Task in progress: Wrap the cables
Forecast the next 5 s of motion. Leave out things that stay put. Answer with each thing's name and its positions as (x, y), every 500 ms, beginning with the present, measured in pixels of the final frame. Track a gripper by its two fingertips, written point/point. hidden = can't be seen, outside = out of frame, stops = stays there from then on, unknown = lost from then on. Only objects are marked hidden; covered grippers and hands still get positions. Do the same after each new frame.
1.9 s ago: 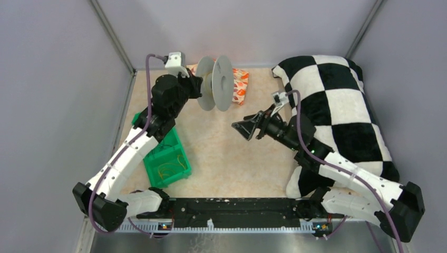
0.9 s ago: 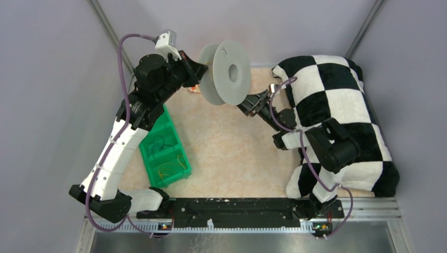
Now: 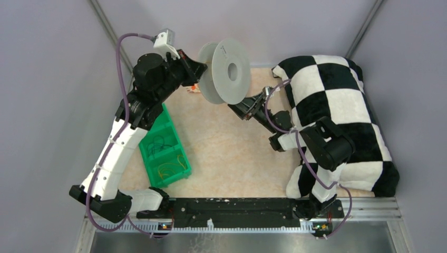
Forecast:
grey cable spool: (224, 71) (223, 70) (224, 69) (225, 69) (224, 68) (223, 68) (222, 70) (222, 71) (221, 75) (214, 81) (214, 88)
robot's left gripper: (205, 65)/(205, 65) (205, 65)/(205, 65) (205, 64)/(205, 64) (206, 63)/(206, 63) (206, 62)/(206, 62) (203, 61)/(203, 61) (203, 62)/(203, 62) (203, 64)/(203, 64) (202, 67)/(202, 67) (197, 76)/(197, 76) (198, 83)/(198, 83)
robot's right gripper: (230, 99)/(228, 103) (230, 101)/(228, 105) (222, 98)/(220, 101) (221, 94)/(219, 98) (221, 93)/(219, 97) (224, 92)/(222, 95) (223, 93)/(222, 95) (223, 94)/(223, 94) (227, 112)/(227, 112) (224, 118)/(224, 118) (213, 123)/(213, 123)

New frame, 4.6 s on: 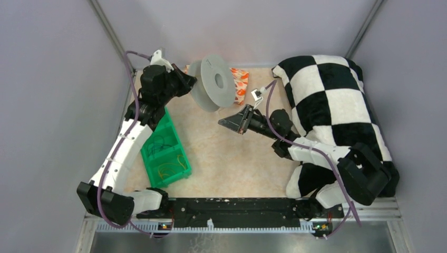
grey cable spool: (212, 83) (215, 90) (216, 98) (217, 109) (218, 119) (220, 128) (223, 133) (227, 145) (234, 152) (237, 150) (232, 150)
robot's left gripper: (195, 79)/(195, 79) (200, 85)/(200, 85) (204, 91)/(204, 91) (211, 101)/(211, 101) (214, 108)/(214, 108) (214, 117)/(214, 117) (216, 123)/(216, 123) (224, 132)/(224, 132) (233, 136)/(233, 136) (238, 132)/(238, 132) (242, 130)/(242, 130)
robot's right gripper: (219, 120)/(219, 120) (212, 121)/(212, 121) (211, 116)/(211, 116) (209, 125)/(209, 125) (207, 121)/(207, 121) (212, 121)/(212, 121) (224, 126)/(224, 126) (232, 136)/(232, 136) (238, 141)/(238, 140) (240, 134)/(240, 134) (241, 141)/(241, 141)

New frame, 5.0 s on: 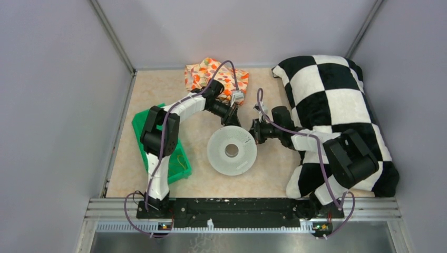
grey cable spool: (231, 150) (228, 146) (222, 149) (219, 152) stops
robot's left gripper: (242, 130)/(242, 130) (240, 125)/(242, 128) (240, 109)/(243, 114) (235, 99)/(240, 104) (217, 97)/(225, 102) (210, 99)/(219, 104) (206, 97)/(216, 102) (194, 96)/(208, 101) (184, 105)/(203, 108) (175, 110)/(195, 109) (173, 111)/(194, 109)
robot's right gripper: (241, 141)/(241, 141) (238, 142)/(238, 142) (238, 145)/(238, 145) (238, 146)/(238, 146) (238, 147)/(238, 147) (240, 148)/(241, 148) (244, 141)/(247, 141) (260, 116)/(279, 115) (275, 109)/(296, 110) stops

